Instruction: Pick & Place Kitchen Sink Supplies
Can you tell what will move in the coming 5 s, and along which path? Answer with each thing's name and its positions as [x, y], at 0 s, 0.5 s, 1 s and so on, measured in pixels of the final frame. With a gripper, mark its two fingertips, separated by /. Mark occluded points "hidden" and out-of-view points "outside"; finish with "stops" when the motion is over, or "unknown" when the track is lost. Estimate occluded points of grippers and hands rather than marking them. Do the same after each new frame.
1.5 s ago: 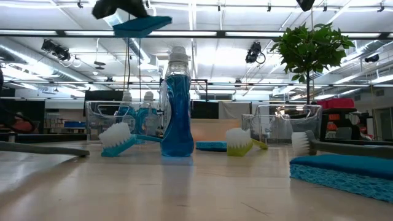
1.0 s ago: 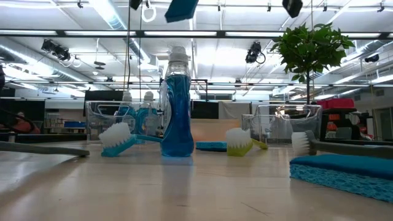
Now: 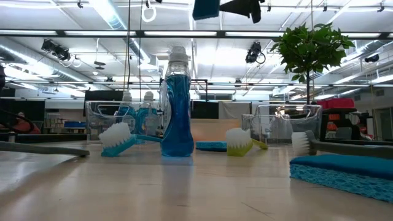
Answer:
blue sponge: [207, 4] [210, 6] [213, 8] [214, 9] [218, 13] [229, 23] [246, 42] [262, 57] [269, 64] [270, 73] [271, 90]
robot's right gripper: outside/[218, 8] outside/[217, 11] [215, 2]/[219, 11] [216, 5]/[217, 8] [217, 7]/[217, 9] [228, 17]/[229, 18] [251, 45]/[251, 45] [265, 59]/[265, 58] [270, 64]/[270, 63] [271, 72]/[271, 71] [269, 93]/[270, 93]

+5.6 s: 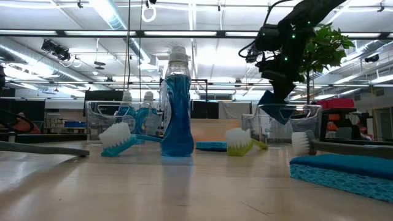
blue sponge: [276, 107] [277, 109] [270, 107] [267, 109] [263, 118] [261, 131] [257, 133] stops
robot's right gripper: [275, 105]/[276, 105] [275, 106]/[276, 106] [268, 103]/[270, 104] [265, 103]/[267, 104] [260, 110]/[262, 111] [256, 108]/[267, 113] [253, 105]/[266, 111] [251, 81]/[262, 89] [251, 47]/[258, 61] [258, 25]/[259, 43] [262, 8]/[260, 30]

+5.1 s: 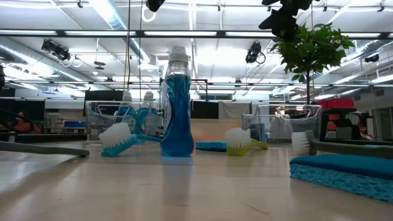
blue dish soap bottle: [177, 105] [177, 105] [177, 105] [177, 105] [177, 105] [177, 105] [179, 104] [184, 90] [192, 67] [186, 54] [162, 56]
robot's left gripper: outside outside [190, 8]/outside [191, 39]/[175, 34] [191, 49]/[177, 45] [188, 50]/[176, 47] [188, 58]/[176, 54] [190, 58]/[181, 53] [201, 27]/[195, 22] [190, 8]/[185, 5] [173, 14]/[169, 11]
robot's right gripper: [264, 4]/[261, 27] outside/[265, 22] outside/[265, 23] [270, 2]/[266, 25] [270, 2]/[265, 24] outside outside/[294, 4] stops

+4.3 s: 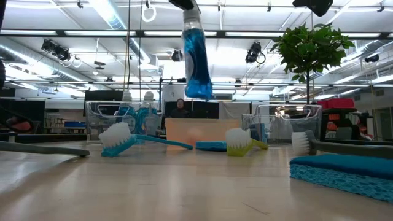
blue dish soap bottle: [196, 53] [172, 55] [147, 57] [138, 61] [137, 64] [141, 66] [141, 64] [131, 36] [134, 35] [137, 34] [139, 33]
robot's left gripper: [197, 13]/[191, 8] [182, 7]/[178, 3] [155, 27]/[152, 25] [148, 37]/[148, 34] [146, 40]/[146, 37] [148, 42]/[149, 39] [146, 40]/[148, 37] [132, 11]/[133, 6] [130, 3]/outside outside [139, 8]/[141, 5]
robot's right gripper: outside/[294, 5] outside/[294, 4] outside/[293, 4] outside/[291, 6] outside/[291, 6] outside/[290, 7] outside/[286, 2] outside/[285, 3] outside/[283, 4] outside outside

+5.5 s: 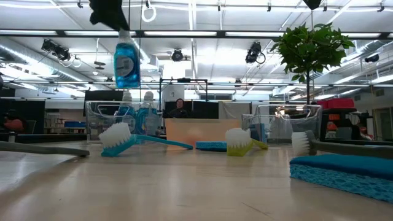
blue dish soap bottle: [127, 61] [125, 96] [116, 107] [116, 109] [120, 112] [119, 116] stops
robot's left gripper: [126, 34]/[129, 31] [127, 67]/[129, 65] [118, 80]/[121, 79] [115, 82]/[120, 80] [123, 86]/[125, 84] [121, 91]/[122, 89] [122, 90]/[124, 89] [123, 92]/[125, 90] [121, 93]/[126, 90] [122, 84]/[127, 81] [131, 59]/[135, 52]
robot's right gripper: outside outside outside/[276, 1] outside/[274, 4] stops

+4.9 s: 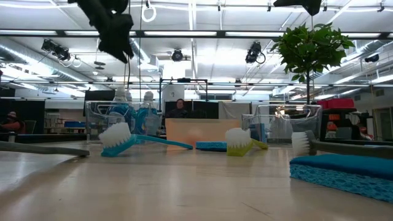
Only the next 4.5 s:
robot's left gripper: [128, 62]/[133, 57] [141, 49]/[143, 36] [141, 40]/[145, 24] [139, 36]/[148, 19] [142, 69]/[155, 56] [143, 98]/[160, 91] [140, 122]/[159, 120] [140, 137]/[160, 137] [141, 142]/[158, 142] [143, 142]/[153, 142]
robot's right gripper: outside/[274, 5] outside/[274, 5] outside/[274, 6] outside/[276, 9] outside/[276, 9] outside/[276, 9] [271, 2]/[271, 17] [268, 12]/[269, 26] stops

